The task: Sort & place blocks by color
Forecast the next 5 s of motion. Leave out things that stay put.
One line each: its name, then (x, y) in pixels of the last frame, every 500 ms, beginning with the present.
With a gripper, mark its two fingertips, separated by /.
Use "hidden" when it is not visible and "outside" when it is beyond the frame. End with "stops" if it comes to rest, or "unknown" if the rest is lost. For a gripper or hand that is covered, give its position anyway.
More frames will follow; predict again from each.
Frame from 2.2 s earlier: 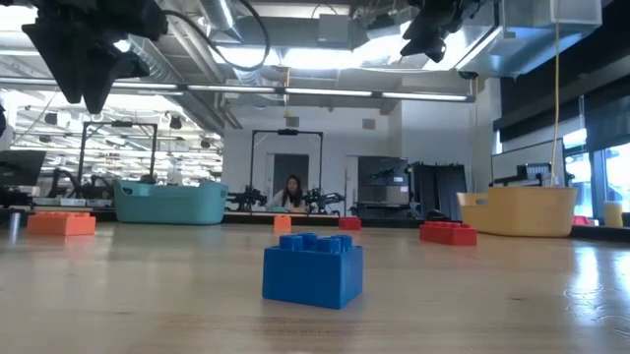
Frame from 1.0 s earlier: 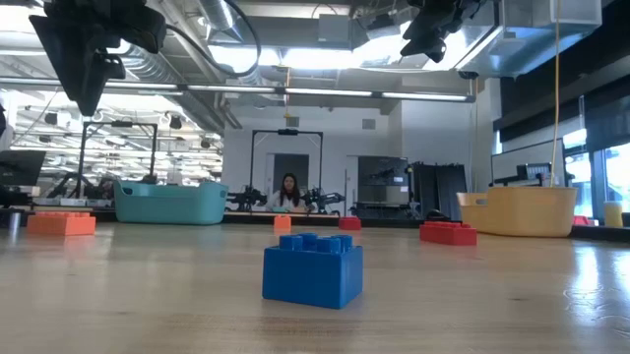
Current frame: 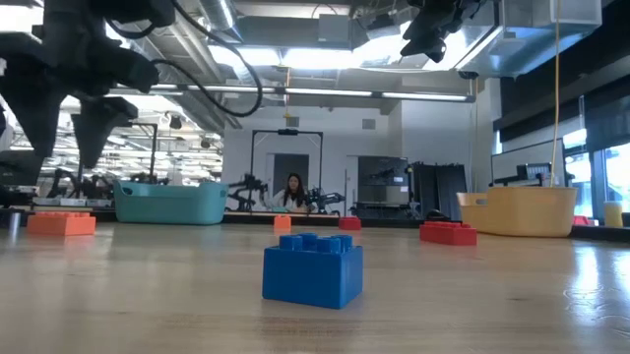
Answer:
robot's left gripper: (91, 168)/(48, 158) (83, 184)/(110, 178) (66, 187)/(131, 184) (60, 197)/(124, 192) (31, 216)/(100, 217) (16, 228)/(86, 232) (28, 223)/(94, 230) (38, 221)/(99, 230) (38, 224)/(99, 232) (28, 233)/(92, 239) (42, 234)/(91, 238)

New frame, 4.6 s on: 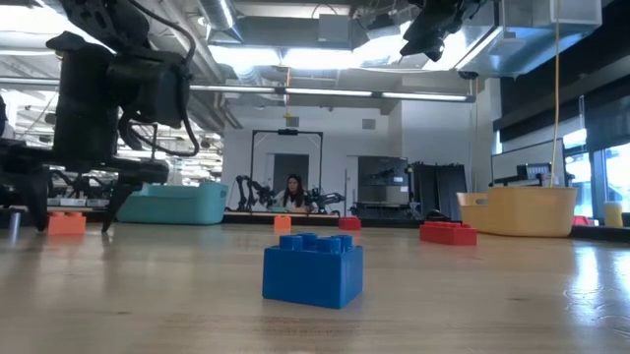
long orange block: (66, 223) (72, 223) (79, 223) (144, 181) (256, 107) (306, 41) (314, 28) (325, 37) (328, 38) (328, 34) (329, 33)
robot's left gripper: (22, 235)/(86, 240) (43, 234)/(90, 237) (54, 235)/(80, 238) (145, 196)/(162, 198) (265, 119)/(274, 112) (318, 47)/(321, 30) (324, 33)/(325, 14) (338, 48)/(340, 29) (337, 47)/(339, 27) (338, 43)/(340, 23) (340, 41)/(341, 21)
robot's right gripper: (404, 39)/(400, 53) (404, 39)/(400, 53) (404, 38)/(400, 53) (420, 23)/(414, 38) (428, 22)/(422, 38) (417, 3)/(408, 21) (367, 20)/(358, 21) (346, 22)/(337, 22) (355, 33)/(343, 31) (348, 35)/(337, 32) (338, 30)/(328, 26)

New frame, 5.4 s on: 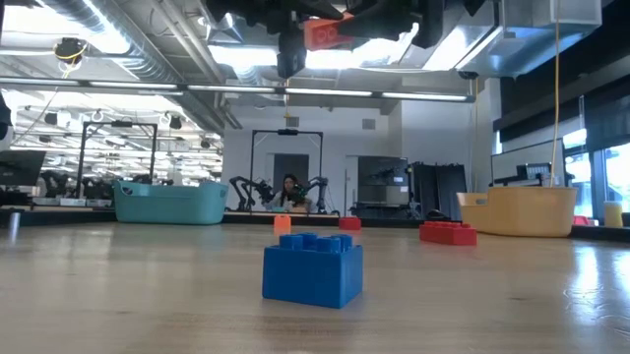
long orange block: (330, 31) (337, 48) (366, 81) (454, 141) (514, 187) (524, 201) hidden hidden hidden hidden hidden
robot's left gripper: (339, 41)/(340, 21) (328, 63)/(332, 36) (308, 91)/(316, 74) (309, 88)/(315, 72) (309, 88)/(315, 72) (309, 88)/(315, 72) (300, 98)/(307, 83) (276, 119)/(285, 111) (275, 136)/(283, 128) (281, 131)/(287, 122) (276, 111)/(279, 101)
robot's right gripper: (336, 29)/(330, 27) (344, 44)/(338, 43) (370, 80)/(370, 78) (472, 134)/(479, 131) (521, 194)/(529, 190) (520, 202)/(529, 197) (507, 194)/(523, 187) (446, 97)/(460, 99) (434, 53)/(445, 70) (432, 101)/(450, 113) (431, 169)/(452, 172)

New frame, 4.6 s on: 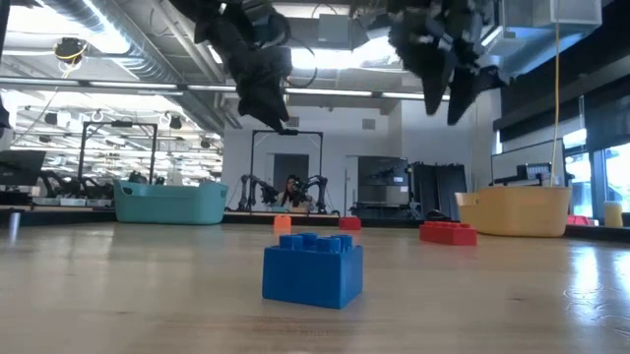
long red block: (448, 233) (448, 233) (447, 233) (444, 233) (431, 223) (385, 172) (348, 112) (341, 90) (331, 65) (327, 63) (317, 60)
robot's left gripper: (283, 129)/(288, 120) (274, 102)/(278, 91) (265, 72)/(269, 61) (265, 73)/(269, 61) (255, 77)/(259, 66) (242, 84)/(243, 72) (255, 71)/(256, 55) (271, 87)/(278, 66) (294, 69)/(298, 43) (305, 65)/(310, 39) (312, 67)/(317, 42)
robot's right gripper: (430, 117)/(450, 127) (430, 179)/(452, 181) (437, 221)/(456, 217) (430, 251)/(446, 246) (423, 246)/(431, 243) (372, 184)/(376, 184) (340, 112)/(342, 106) (332, 96)/(334, 91) (321, 70)/(325, 67) (320, 68)/(323, 64) (308, 63)/(312, 59)

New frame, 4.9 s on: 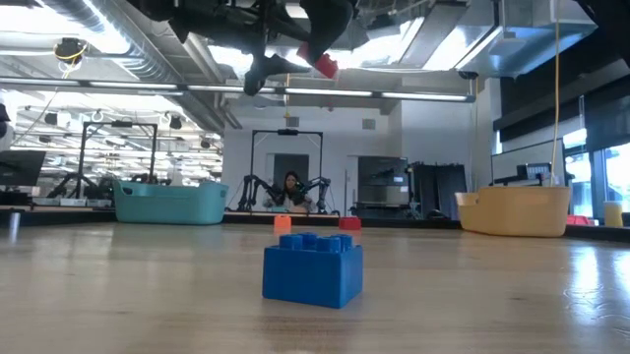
long red block: (317, 60) (318, 61) (314, 75) (281, 103) (220, 138) (200, 173) (192, 195) hidden hidden hidden hidden
robot's left gripper: (310, 67)/(315, 41) (314, 60)/(316, 50) (313, 63)/(316, 53) (290, 97)/(294, 90) (217, 128)/(224, 126) (203, 169)/(210, 168) (197, 197)/(204, 198) (192, 199)/(206, 201) (204, 151)/(219, 149) (213, 85)/(225, 76) (216, 76)/(226, 65)
robot's right gripper: (309, 63)/(312, 59) (309, 64)/(312, 60) (305, 63)/(314, 57) (316, 52)/(324, 44) (334, 57)/(343, 48) (335, 59)/(344, 50) (334, 59)/(344, 51) (333, 60)/(343, 53) (331, 65)/(341, 60) (335, 104)/(353, 106) (337, 169)/(354, 168)

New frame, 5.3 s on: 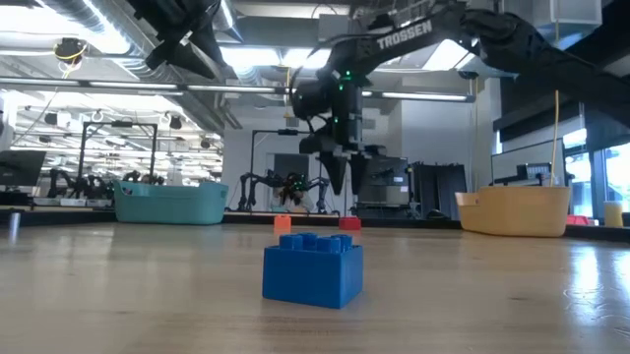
small red block: (349, 223) (349, 223) (349, 223) (349, 223) (349, 223) (348, 223) (342, 224) (331, 221) (307, 210) (273, 192) (246, 177)
robot's left gripper: (215, 76)/(226, 65) (215, 76)/(226, 66) (215, 76)/(226, 66) (216, 76)/(227, 65) (217, 76)/(227, 65) (217, 76)/(227, 65) (217, 76)/(227, 65) (217, 76)/(227, 65) (217, 76)/(227, 65) (200, 90)/(211, 79) (160, 108)/(174, 101)
robot's right gripper: (338, 195)/(355, 194) (340, 210)/(357, 209) (337, 211)/(355, 211) (335, 220)/(353, 222) (339, 220)/(357, 224) (340, 219)/(354, 223) (339, 219)/(348, 222) (330, 219)/(338, 222) (295, 191)/(303, 196) (278, 186)/(284, 189) (239, 165)/(246, 169)

